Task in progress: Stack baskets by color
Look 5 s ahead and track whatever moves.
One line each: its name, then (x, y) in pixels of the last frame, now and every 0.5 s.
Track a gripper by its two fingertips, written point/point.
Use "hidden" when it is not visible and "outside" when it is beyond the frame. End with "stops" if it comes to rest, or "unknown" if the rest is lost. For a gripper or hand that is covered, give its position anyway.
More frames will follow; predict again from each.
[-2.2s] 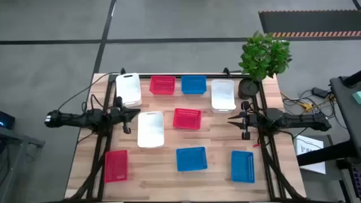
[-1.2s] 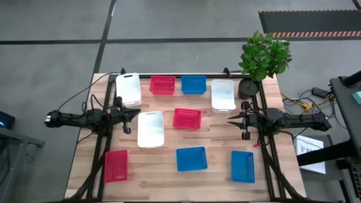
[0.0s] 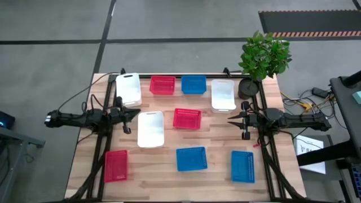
robot's left gripper: (142, 111)/(142, 111) (142, 111)/(142, 111) (136, 106)/(136, 106) (125, 99)/(125, 99) (133, 97)/(133, 97) (168, 104)/(168, 104) (187, 119)/(187, 119) (186, 125)/(186, 127) (193, 123)/(193, 131) (192, 121)/(192, 127) (190, 123)/(190, 129)
robot's right gripper: (226, 123)/(226, 121) (226, 123)/(226, 121) (226, 117)/(227, 115) (230, 111)/(230, 110) (231, 109)/(231, 109) (231, 109)/(231, 109) (230, 114)/(230, 114) (224, 116)/(224, 116) stops

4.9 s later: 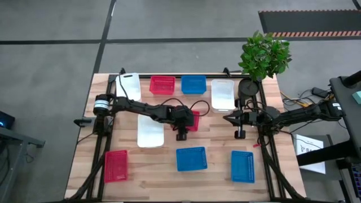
red plastic basket: (185, 120) (186, 119) (187, 117) (187, 117) (186, 116) (171, 88) (166, 82) (164, 83) stops
robot's left gripper: (190, 123)/(189, 129) (191, 121)/(191, 127) (190, 124)/(190, 129) (190, 126)/(190, 127) (191, 122)/(191, 123) (176, 96)/(176, 96) (167, 86)/(167, 86) (167, 87)/(167, 87) (167, 86)/(167, 87) (167, 85)/(167, 88) (165, 87)/(165, 89)

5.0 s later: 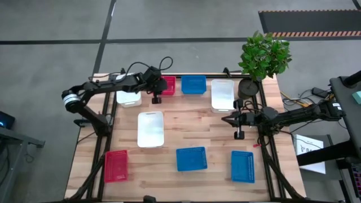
robot's left gripper: (165, 87)/(165, 89) (173, 97)/(173, 97) (175, 97)/(175, 97) (174, 127)/(174, 127) (161, 149)/(161, 149) (156, 150)/(156, 150) (157, 146)/(157, 146) (160, 153)/(160, 153) (158, 156)/(158, 156) (151, 149)/(151, 153) (155, 142)/(154, 149)
robot's right gripper: (221, 118)/(221, 118) (219, 121)/(219, 121) (222, 104)/(222, 104) (219, 115)/(219, 115) (220, 124)/(220, 124) (220, 122)/(220, 122) (221, 115)/(221, 115) (215, 116)/(215, 116) stops

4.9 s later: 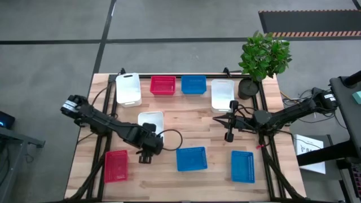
white plastic basket: (151, 129) (151, 129) (149, 121) (148, 114) (143, 104) (135, 93) (126, 82) (127, 83) (127, 84) stops
robot's left gripper: (154, 142)/(153, 150) (157, 144)/(156, 150) (156, 147)/(156, 147) (150, 137)/(150, 137) (142, 116)/(142, 116) (133, 98)/(133, 98) (131, 97)/(131, 97) (131, 98)/(131, 98) stops

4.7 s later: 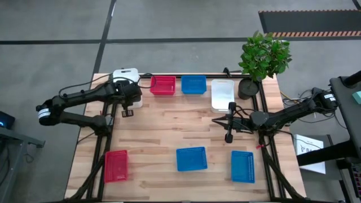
blue plastic basket: (191, 159) (191, 159) (191, 159) (191, 159) (191, 159) (191, 159) (191, 159) (191, 159) (191, 159) (190, 157) (188, 145)
robot's left gripper: (131, 100)/(131, 100) (130, 99)/(130, 101) (135, 97)/(136, 101) (162, 102)/(163, 106) (166, 107)/(167, 111) (165, 106)/(166, 111) (165, 103)/(166, 108) (164, 100)/(165, 105) (159, 96)/(160, 101) (155, 95)/(157, 100) (150, 94)/(152, 99)
robot's right gripper: (212, 120)/(212, 120) (212, 120)/(212, 120) (212, 120)/(212, 120) (212, 120)/(212, 120) (200, 127)/(200, 127) (197, 136)/(197, 136) (196, 139)/(196, 138) (194, 152)/(195, 145) (193, 150)/(194, 143) (191, 150)/(191, 147) (190, 142)/(190, 142)

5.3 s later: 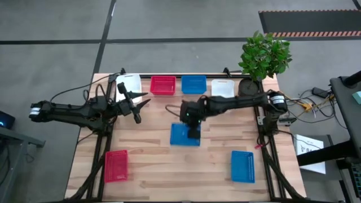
blue plastic basket: (186, 134) (186, 99) (189, 83) (192, 83) (192, 85) stops
robot's left gripper: (148, 93)/(150, 98) (149, 94)/(151, 99) (148, 93)/(151, 98) (148, 93)/(150, 97) (148, 92)/(150, 97) (148, 92)/(150, 97) (147, 92)/(150, 97) (148, 92)/(150, 97) (151, 94)/(153, 99) (161, 98)/(163, 103) (165, 118)/(167, 121)
robot's right gripper: (186, 125)/(186, 125) (187, 89)/(187, 89) (192, 74)/(192, 74) (193, 74)/(193, 74) (193, 77)/(193, 76) (193, 74)/(194, 70) (191, 74)/(191, 74) (189, 78)/(189, 78) (185, 103)/(185, 103) (186, 121)/(186, 121) (193, 112)/(193, 112)

